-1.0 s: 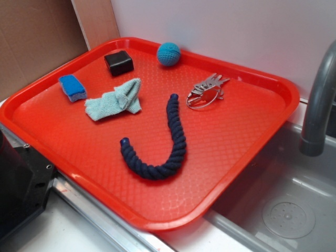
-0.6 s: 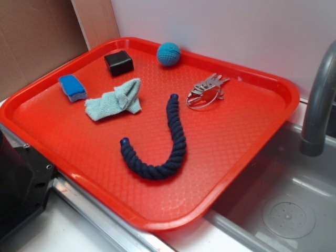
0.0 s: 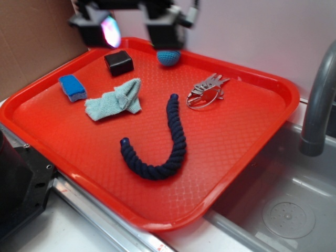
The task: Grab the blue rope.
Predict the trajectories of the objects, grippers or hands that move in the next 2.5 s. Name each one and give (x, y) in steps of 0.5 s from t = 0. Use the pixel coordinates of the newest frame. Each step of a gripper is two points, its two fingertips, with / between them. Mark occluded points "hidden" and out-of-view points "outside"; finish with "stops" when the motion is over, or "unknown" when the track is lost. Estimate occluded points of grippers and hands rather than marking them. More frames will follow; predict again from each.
dark blue rope: (162, 148) (162, 148) (161, 148) (149, 147) (128, 146) (108, 146)
robot's right gripper: (117, 50)/(168, 51) (168, 105)/(216, 106) (175, 123)/(219, 128) (157, 137)/(201, 144) (156, 134)/(192, 141) (143, 139)/(159, 145)

